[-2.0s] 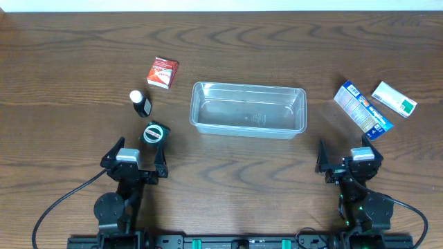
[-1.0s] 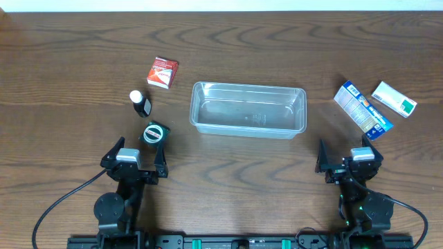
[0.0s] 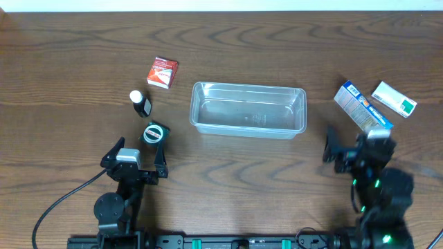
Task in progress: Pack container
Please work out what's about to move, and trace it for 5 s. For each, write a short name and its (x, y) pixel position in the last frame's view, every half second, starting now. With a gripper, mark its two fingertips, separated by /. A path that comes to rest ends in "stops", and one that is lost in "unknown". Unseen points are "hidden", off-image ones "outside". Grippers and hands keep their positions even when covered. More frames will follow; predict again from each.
blue Kool Fever box: (363, 110) (363, 110) (363, 110) (363, 110) (359, 94) (354, 78) (309, 90) (271, 100) (266, 102) (271, 96) (270, 97)
right gripper: (330, 127)/(375, 123) (334, 89)/(381, 87) (351, 94)/(392, 94) (352, 104)/(384, 98) (351, 96)/(377, 88) (350, 89)/(369, 77) (309, 105)/(322, 82) (275, 118)/(283, 87) (271, 116)/(276, 89) (276, 111)/(280, 86) (276, 111)/(280, 86)

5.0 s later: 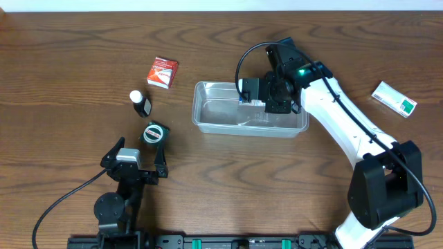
blue Kool Fever box: (270, 97) (271, 96) (274, 99) (274, 101) (273, 108) (271, 115) (268, 113) stops
right gripper: (276, 111)/(280, 86) (277, 110)/(280, 85) (281, 113)/(284, 88) (281, 115)/(284, 88) (280, 118)/(286, 89) (278, 115)/(290, 83) (291, 91)/(313, 62) (357, 66)/(397, 75) (382, 75)/(412, 96) (384, 76)/(413, 95) (381, 87)/(411, 95)

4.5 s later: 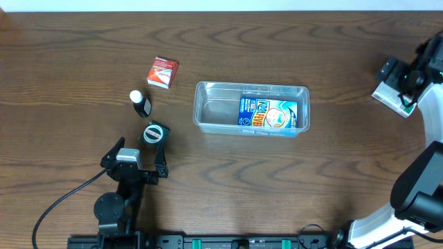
white and green box: (394, 99) (394, 99) (394, 99) (393, 99) (391, 100) (388, 101) (379, 98) (346, 71) (286, 82) (265, 102) (270, 114)
right gripper: (384, 76)/(413, 95) (381, 87)/(411, 95) (378, 98)/(410, 95) (378, 105)/(407, 97) (379, 104)/(403, 98) (380, 102)/(399, 100) (374, 97)/(391, 99) (343, 75)/(359, 72) (291, 94)/(301, 76) (276, 115)/(279, 91) (282, 126)/(282, 100)

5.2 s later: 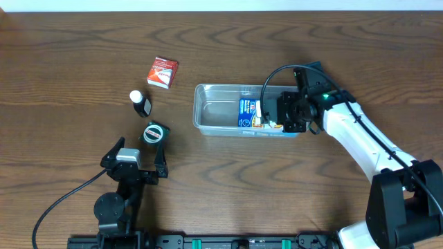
left gripper: (123, 137)/(161, 142) (123, 137)/(161, 142) (123, 137)/(161, 142) (123, 137)/(161, 142) (123, 137)/(161, 142) (123, 137)/(161, 142) (118, 138)/(160, 143) (110, 119)/(157, 123) (112, 82)/(157, 85) (126, 67)/(163, 71) (129, 60)/(165, 65)
right gripper: (284, 127)/(284, 101) (283, 128)/(284, 101) (283, 129)/(284, 102) (295, 113)/(308, 88) (311, 92)/(338, 71) (359, 69)/(401, 69) (362, 83)/(403, 88) (363, 94)/(403, 101) (362, 98)/(401, 104) stops

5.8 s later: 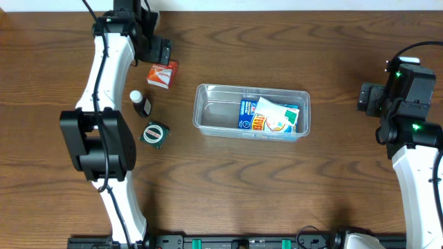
red and white box: (163, 73) (163, 73) (163, 73) (161, 69) (160, 64) (158, 60) (195, 73) (226, 103) (226, 112) stops
left gripper: (134, 50)/(168, 55) (142, 64)/(174, 70) (143, 67)/(175, 72) (143, 64)/(173, 69) (144, 61)/(171, 64) (144, 57)/(168, 60) (180, 69)/(205, 74) (212, 98)/(237, 103) (214, 108)/(237, 112) (217, 108)/(240, 111) (217, 110)/(240, 112)

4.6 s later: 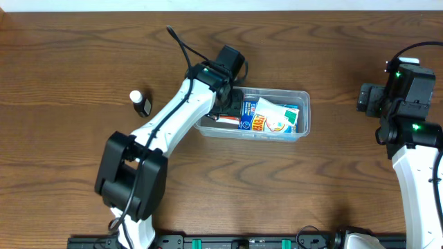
left gripper: (217, 108)/(240, 111) (217, 110)/(240, 113) (216, 110)/(239, 113) (215, 110)/(242, 113) (215, 111)/(245, 114) (214, 111)/(248, 114) (214, 109)/(250, 113) (206, 101)/(246, 107) (133, 116)/(174, 118) (135, 122)/(170, 125) (136, 126)/(167, 129)

